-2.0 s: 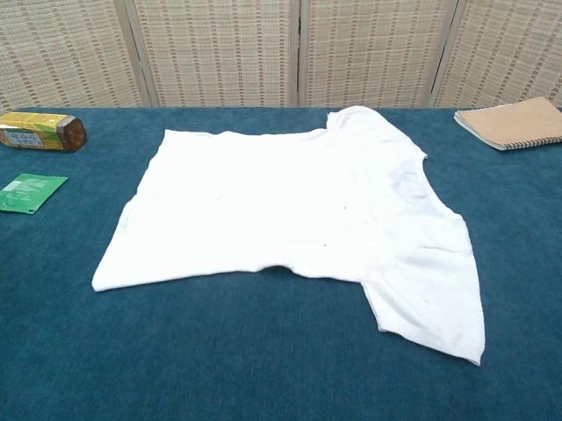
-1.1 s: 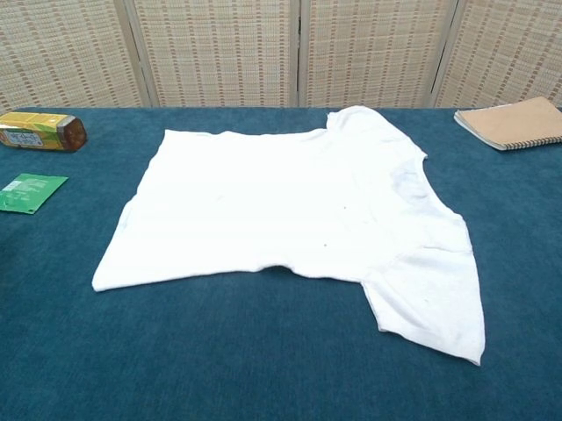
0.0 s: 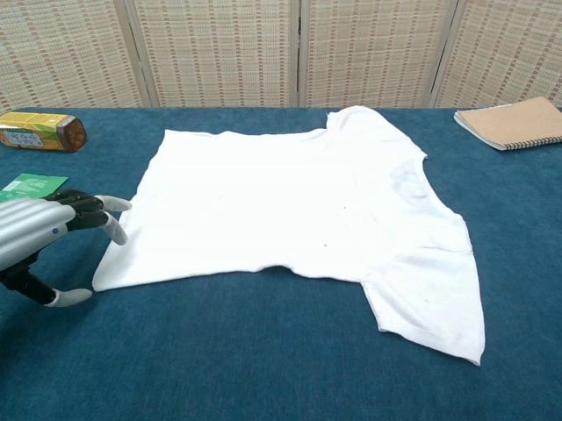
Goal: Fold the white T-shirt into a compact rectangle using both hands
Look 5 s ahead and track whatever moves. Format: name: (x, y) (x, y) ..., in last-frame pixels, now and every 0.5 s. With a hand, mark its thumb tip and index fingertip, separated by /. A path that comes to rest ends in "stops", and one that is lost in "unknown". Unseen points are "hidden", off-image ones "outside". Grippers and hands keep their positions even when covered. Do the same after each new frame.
left robot hand: (90, 294)/(123, 242) (108, 296)/(134, 253) (112, 284)/(132, 247) (112, 264)/(127, 245) (109, 251)/(121, 248) (112, 248)/(122, 246) (109, 251)/(121, 248) (107, 252)/(119, 248) (106, 253)/(118, 250) (108, 254)/(119, 251) (107, 249)/(118, 246)
right robot hand: outside outside outside outside outside outside (527, 309)/(479, 268) (500, 292)/(458, 255) (482, 288)/(440, 256) (467, 276)/(432, 255) (462, 276)/(456, 266)

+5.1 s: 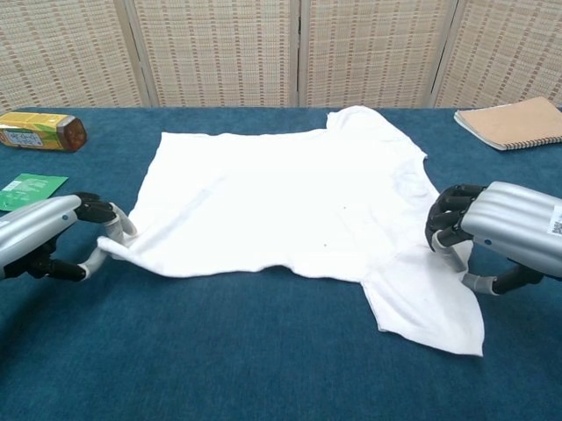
white T-shirt: (307, 218) (307, 217) (305, 229) (322, 256) (335, 279) (320, 302) (296, 322) (290, 321) (286, 324) (289, 315) (278, 311)
left robot hand: (106, 248)/(118, 245) (88, 225)/(98, 222) (47, 215)/(61, 213) (12, 231)/(18, 227) outside outside outside outside outside (11, 257)/(27, 254) (38, 240)/(51, 237)
right robot hand: (461, 277)/(462, 269) (465, 272)/(466, 262) (482, 256)/(480, 247) (529, 273)/(522, 262) (558, 306)/(555, 294) outside outside outside (560, 322)/(559, 309) (546, 282)/(541, 273) (510, 265)/(508, 257)

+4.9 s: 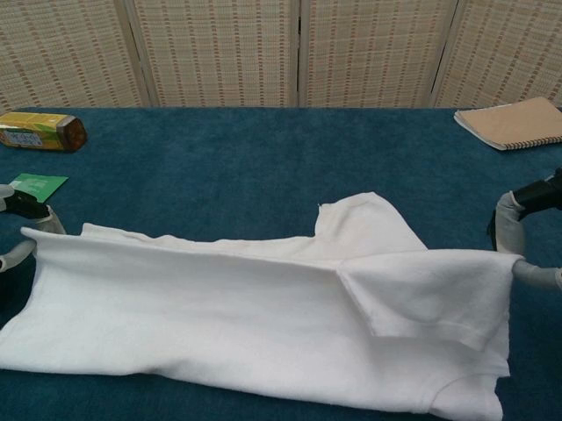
white T-shirt: (280, 312) (270, 304) (263, 299) (259, 292) (255, 289) (253, 288) (250, 284) (247, 281) (253, 287) stops
left robot hand: (35, 242)/(48, 239) (49, 232)/(61, 229) (52, 225)/(64, 222) (53, 222)/(64, 219) (53, 221)/(63, 218) (53, 219)/(64, 217) (51, 216)/(62, 212) (50, 216)/(66, 204) (47, 237)/(79, 184) outside outside
right robot hand: (514, 266)/(512, 258) (493, 261)/(493, 253) (488, 254)/(488, 246) (474, 232)/(474, 225) (464, 225)/(465, 219) (456, 224)/(457, 218) (449, 220)/(452, 213) (442, 222)/(445, 215) (441, 223)/(444, 216) (430, 224)/(429, 205) (428, 231)/(408, 161)

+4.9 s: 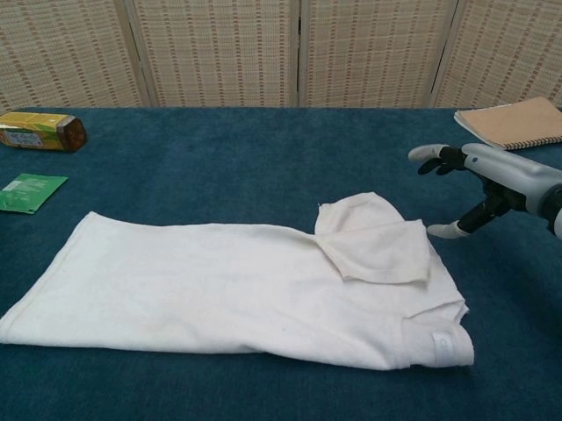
left robot hand: outside outside outside outside outside outside outside outside (0, 219)/(17, 171) (22, 227)/(54, 188) (40, 245)/(92, 208)
right robot hand: (428, 230)/(410, 157) (431, 234)/(401, 175) (449, 275)/(434, 242) (428, 279)/(419, 253) (413, 262)/(413, 245) (404, 220)/(415, 210) (393, 210)/(381, 165) (393, 170)/(374, 98) (446, 138)/(420, 70) (489, 134)/(458, 72) (511, 140)/(479, 79)

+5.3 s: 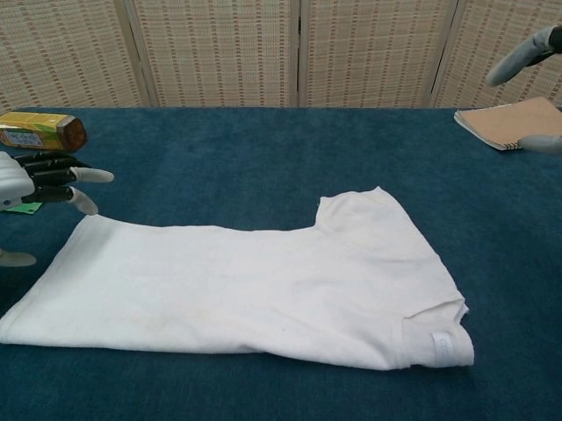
white T-shirt: (251, 287) (251, 287) (251, 287) (251, 287) (250, 286) (249, 285) (248, 283) (246, 282) (209, 266) (169, 262) (159, 262)
left robot hand: (34, 261)/(95, 213) (40, 274)/(100, 227) (48, 275)/(107, 230) (58, 275)/(114, 234) (63, 268)/(99, 246) (65, 266)/(96, 252) (70, 256)/(96, 248) (76, 243)/(96, 242) (13, 207)/(26, 205) outside outside
right robot hand: (520, 143)/(488, 82) (525, 142)/(496, 84) (532, 141)/(504, 85) (538, 138)/(511, 82) (535, 138)/(509, 85) (535, 139)/(511, 87) (545, 135)/(522, 83) (558, 130)/(537, 77) (548, 124)/(526, 71) (531, 118)/(510, 65) (533, 116)/(511, 64)

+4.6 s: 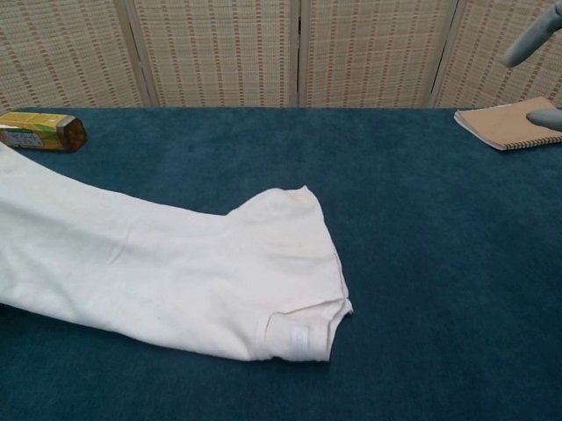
white T-shirt: (162, 261) (159, 262) (168, 268) (195, 273) (208, 275) (209, 277) (212, 279) stops
left robot hand: outside outside (32, 201)/(59, 199) (135, 216)/(153, 218) (209, 221)/(223, 221) (249, 246)/(264, 242) (271, 249)/(285, 240) (290, 260)/(325, 212) (258, 233)/(301, 160) (117, 175)/(145, 95) (1, 160)/(19, 76)
right robot hand: (528, 117)/(507, 64) (534, 116)/(512, 64) (560, 103)/(547, 45) outside outside outside outside outside outside outside outside

